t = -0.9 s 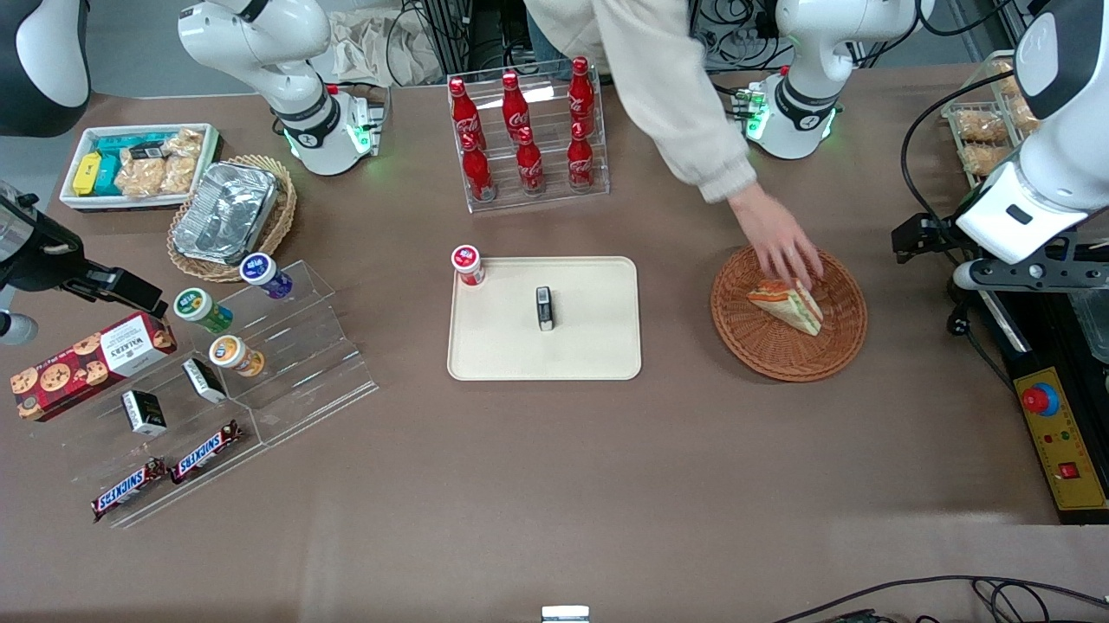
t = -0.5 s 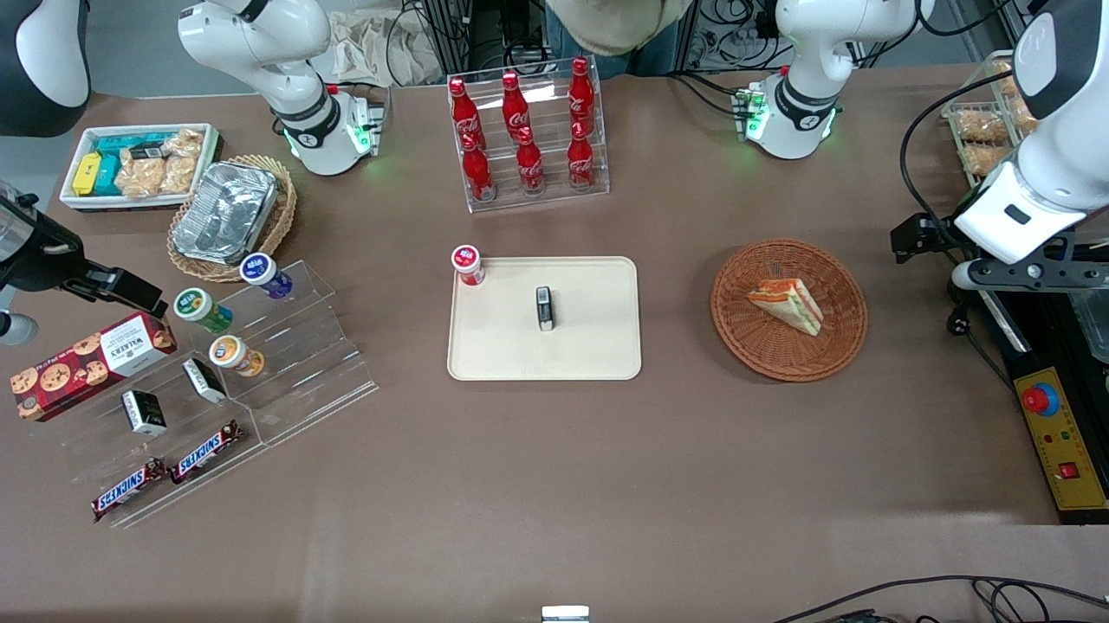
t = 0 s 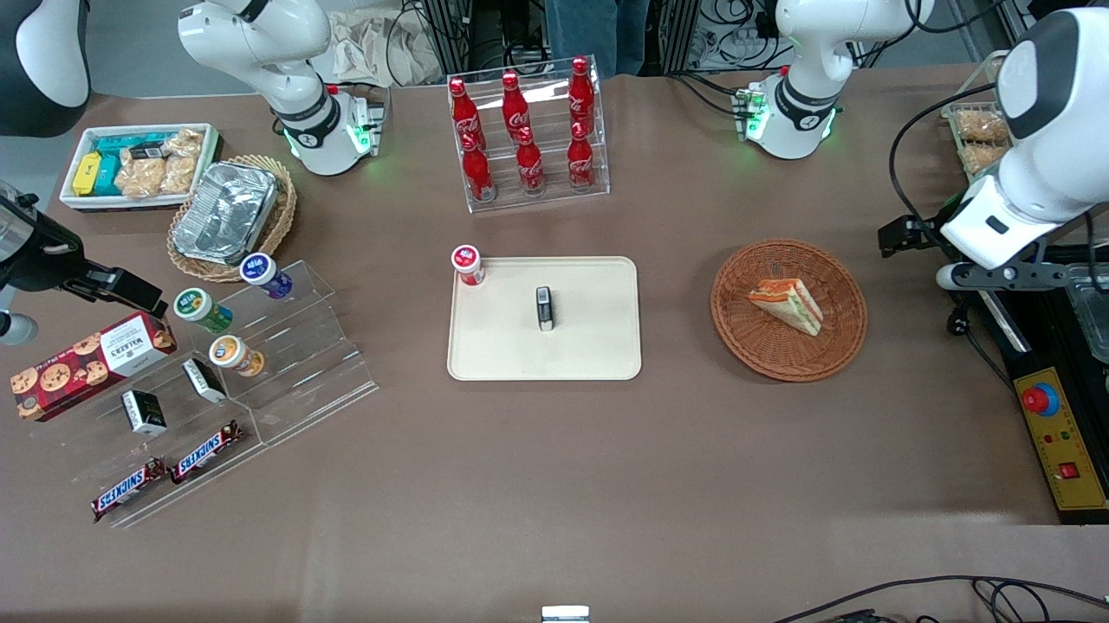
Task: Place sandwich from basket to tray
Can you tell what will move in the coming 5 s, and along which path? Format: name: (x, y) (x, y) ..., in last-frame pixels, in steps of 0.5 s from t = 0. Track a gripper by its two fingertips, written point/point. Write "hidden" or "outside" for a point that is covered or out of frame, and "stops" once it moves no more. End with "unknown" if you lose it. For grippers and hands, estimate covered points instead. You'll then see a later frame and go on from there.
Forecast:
wrapped triangular sandwich: (788, 305) (788, 305) (788, 305) (788, 305) (788, 305) (788, 305) (788, 307) (802, 303) (836, 284) (815, 271) (795, 258)
gripper: (886, 251)/(948, 251) (854, 263)/(904, 243) (823, 289)/(857, 256) (791, 301)/(819, 265) (786, 305)/(811, 269) (777, 307)/(802, 273) (783, 303)/(794, 287) (800, 297)/(804, 290) (848, 268)/(854, 262) (864, 245)/(871, 239) (805, 236)/(813, 232)

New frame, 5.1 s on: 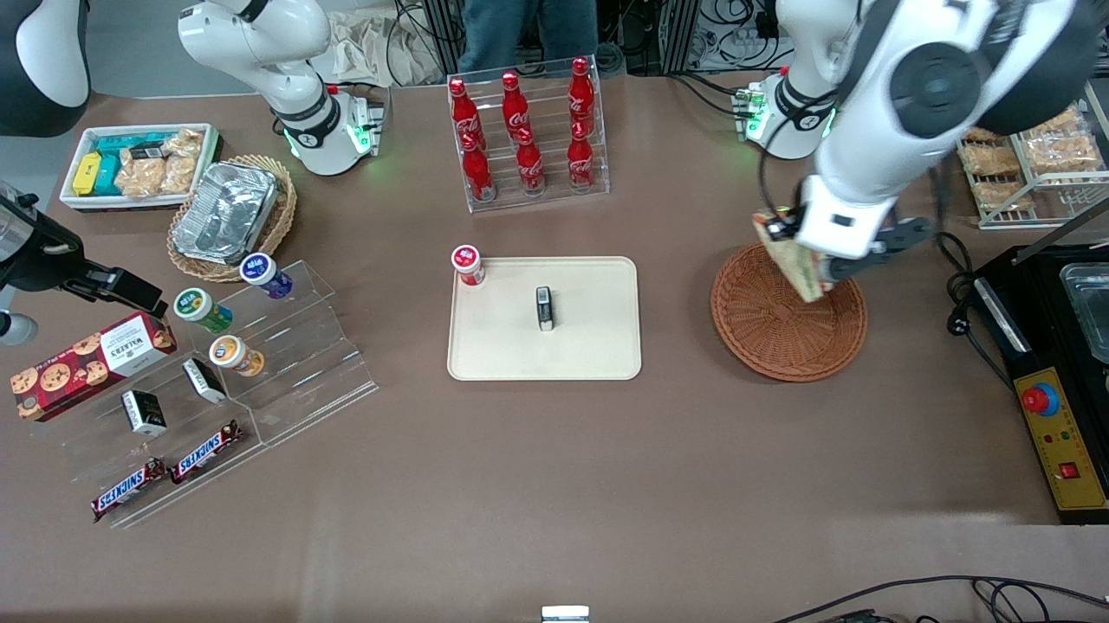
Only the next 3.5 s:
wrapped triangular sandwich: (792, 256) hidden (655, 303) (633, 311) (612, 320) stops
gripper: (791, 235)/(800, 231) (702, 242)/(710, 239) (642, 269)/(650, 267) (605, 288)/(613, 287) (607, 294)/(614, 294) (605, 300)/(640, 299) (689, 291)/(744, 288) (777, 295)/(838, 290)

